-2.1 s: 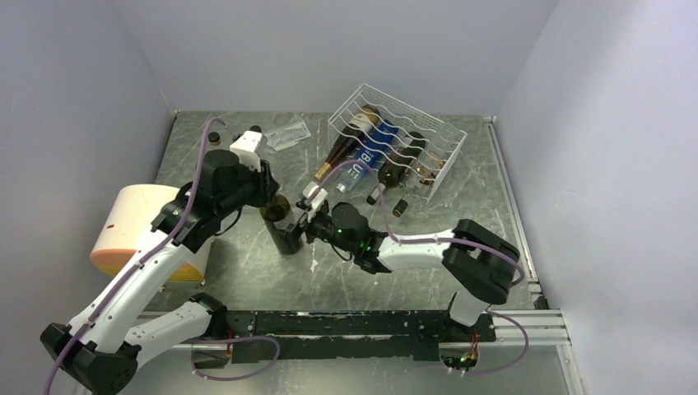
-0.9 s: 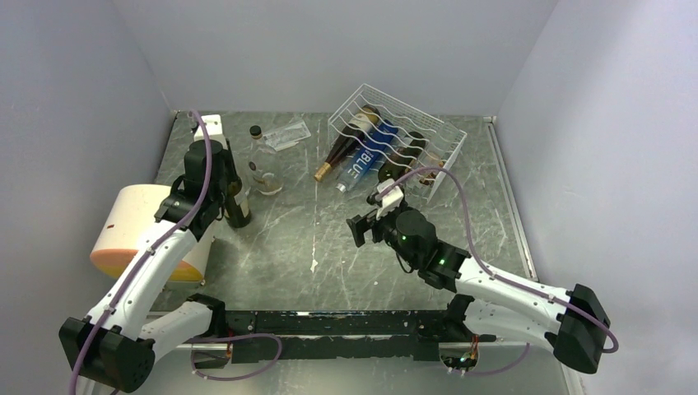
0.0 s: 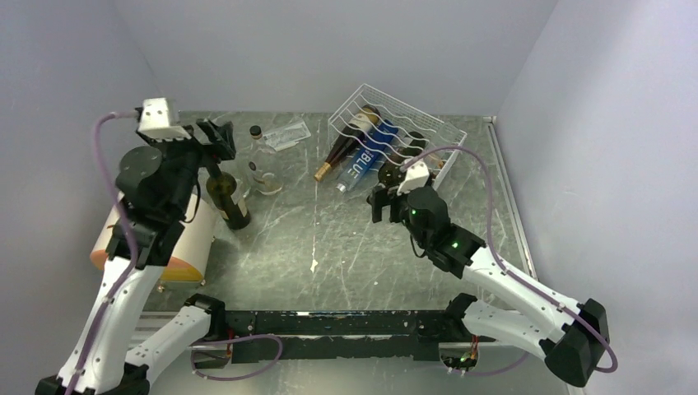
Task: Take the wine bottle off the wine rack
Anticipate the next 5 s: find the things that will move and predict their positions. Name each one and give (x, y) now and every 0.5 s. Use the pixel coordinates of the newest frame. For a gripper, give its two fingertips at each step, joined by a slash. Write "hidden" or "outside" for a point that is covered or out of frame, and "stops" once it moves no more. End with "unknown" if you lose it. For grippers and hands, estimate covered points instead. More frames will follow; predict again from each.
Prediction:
robot's left gripper: (194, 126)/(231, 122) (259, 112)/(285, 125) (272, 128)/(293, 142) (275, 130)/(295, 143) (275, 131)/(295, 143) (274, 130)/(294, 142) (277, 132)/(296, 143) (280, 134)/(299, 144) (283, 137)/(301, 147) (283, 137)/(302, 147) (288, 139)/(310, 155)
robot's right gripper: (372, 196)/(404, 188) (399, 177)/(430, 184) (395, 169)/(418, 186) (401, 173)/(415, 186) (403, 173)/(412, 182) (407, 174)/(414, 180) (406, 171)/(412, 177) (402, 170)/(407, 176) (404, 170)/(406, 176) (406, 166)/(407, 172) (400, 168)/(401, 174)

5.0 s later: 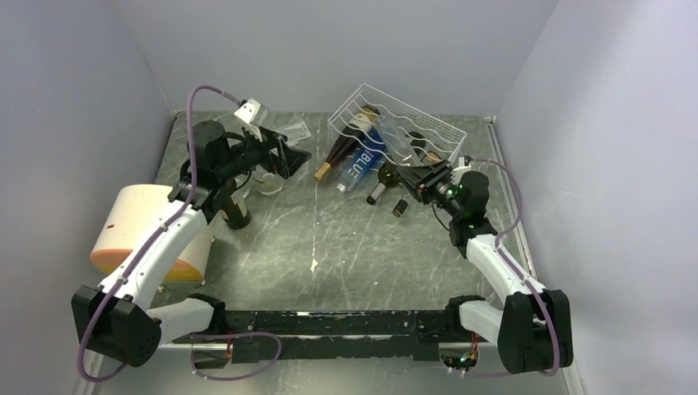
clear unlabelled glass bottle: (397, 146) (365, 186) (346, 218) (345, 220) (338, 210) (329, 204) (327, 204) (325, 203) (323, 202) (290, 201) (272, 196)
robot's left gripper: (289, 139)/(311, 155) (327, 169)/(339, 201) (340, 204)/(344, 237) (348, 217)/(351, 238) (339, 200)/(347, 219) (332, 184)/(344, 200) (331, 185)/(344, 201) (328, 180)/(342, 196) (307, 152)/(332, 178) (219, 130)/(255, 138) (207, 129)/(242, 132)
robot's right gripper: (399, 168)/(400, 174) (373, 192)/(375, 198) (355, 226)/(360, 230) (358, 237)/(363, 240) (363, 204)/(380, 206) (354, 179)/(368, 179) (342, 165)/(352, 164) (339, 164)/(346, 163) (332, 162)/(340, 161) (282, 168)/(290, 164) (252, 171)/(260, 164)

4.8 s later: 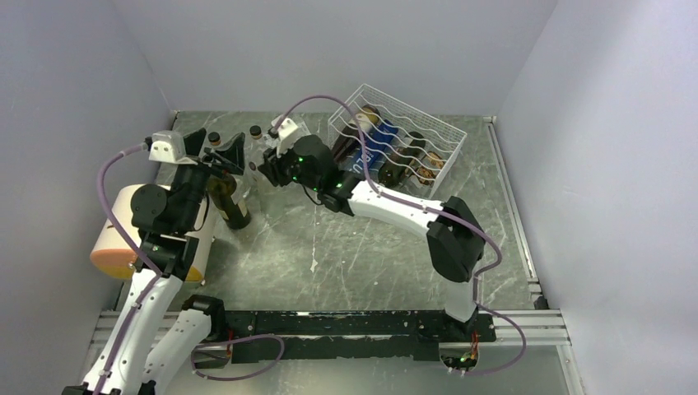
robot's left gripper: (205, 129)/(241, 132) (207, 129)/(242, 132) (201, 128)/(237, 131) (208, 128)/(243, 133) (243, 125)/(270, 142) (250, 125)/(275, 150) (262, 96)/(286, 121) (286, 132)/(308, 162) (283, 136)/(309, 163) (279, 140)/(308, 166) (278, 142)/(309, 168)
robot's right gripper: (259, 167)/(267, 161) (249, 172)/(257, 165) (247, 170)/(266, 155) (296, 182)/(321, 163) (345, 205)/(373, 193) (366, 201)/(396, 199) (374, 202)/(407, 206) (388, 208)/(420, 216) (395, 191)/(421, 204) (392, 198)/(411, 209) (396, 199)/(405, 205)

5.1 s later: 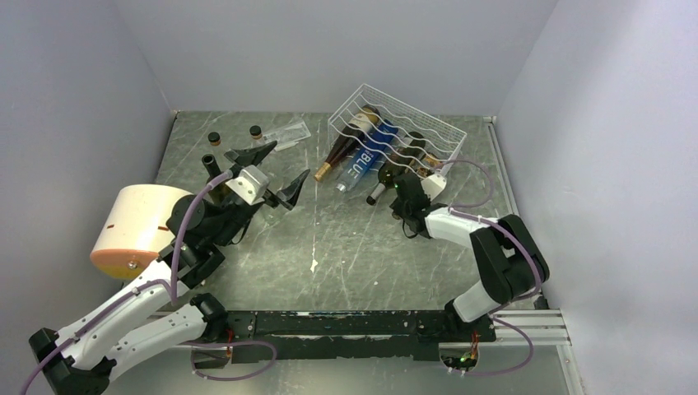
clear bottle with black and gold label: (421, 179) (413, 195) (410, 206) (399, 216) (378, 221) (367, 224) (361, 229) (351, 234) (303, 234) (257, 232) (243, 229)
robot's left gripper: (278, 142)/(309, 168) (276, 142)/(308, 168) (278, 142)/(310, 169) (324, 153)/(346, 181) (359, 228)/(374, 261) (368, 224)/(381, 257) (379, 218)/(390, 248) (367, 218)/(380, 240) (303, 214)/(324, 228) (245, 212)/(271, 213) (228, 216)/(254, 211)
robot's right gripper: (397, 202)/(405, 208) (391, 220)/(398, 225) (399, 234)/(406, 239) (399, 241)/(409, 243) (387, 238)/(396, 237) (386, 241)/(395, 240) (387, 243)/(395, 241) (375, 224)/(398, 220) (378, 185)/(410, 184) (372, 189)/(404, 189) (368, 194)/(399, 195)

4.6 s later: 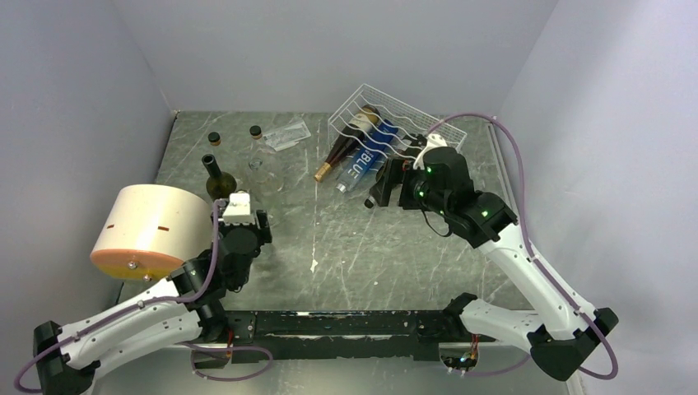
dark wine bottle with brown label: (398, 164) (398, 164) (398, 164) (398, 164) (398, 164) (398, 164) (398, 164) (398, 164) (395, 173) (391, 193) (389, 213)
robot's left gripper: (236, 212)/(262, 211) (228, 217)/(253, 212) (221, 216)/(256, 208) (212, 201)/(248, 195) (229, 153)/(269, 166) (282, 160)/(312, 187) (292, 164)/(318, 196) (296, 169)/(321, 199) (300, 169)/(324, 198) (302, 170)/(326, 198) (321, 187)/(339, 221)
robot's right gripper: (371, 190)/(403, 190) (367, 195)/(398, 196) (363, 198)/(393, 199) (361, 200)/(391, 202) (372, 193)/(401, 203) (364, 192)/(390, 204) (361, 196)/(380, 205) (366, 189)/(381, 198) (376, 202)/(383, 206) (376, 227)/(384, 231) (391, 240)/(399, 244)

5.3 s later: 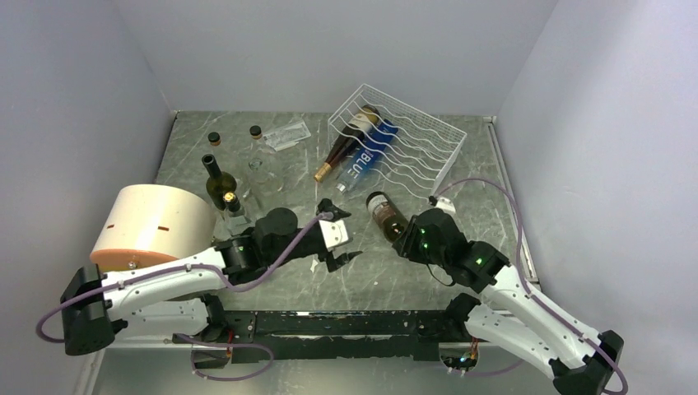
dark wine bottle with brown label: (392, 223) (372, 225) (365, 229) (361, 230) (353, 231) (336, 231) (319, 230) (299, 223) (290, 226) stops
robot's left gripper: (351, 215)/(361, 250) (366, 230)/(374, 265) (372, 220)/(378, 252) (373, 221)/(378, 247) (364, 218)/(372, 249) (357, 219)/(368, 245) (315, 213)/(337, 232) (284, 204)/(311, 214) (277, 211)/(305, 216) (272, 209)/(307, 215) (270, 194)/(305, 201)
robot's right gripper: (396, 244)/(404, 246) (383, 247)/(392, 246) (382, 250)/(391, 249) (384, 249)/(392, 247) (375, 246)/(383, 244) (366, 236)/(384, 233) (366, 185)/(396, 182) (364, 199)/(394, 196) (359, 203)/(388, 200) (355, 203)/(385, 200) (351, 204)/(380, 202)

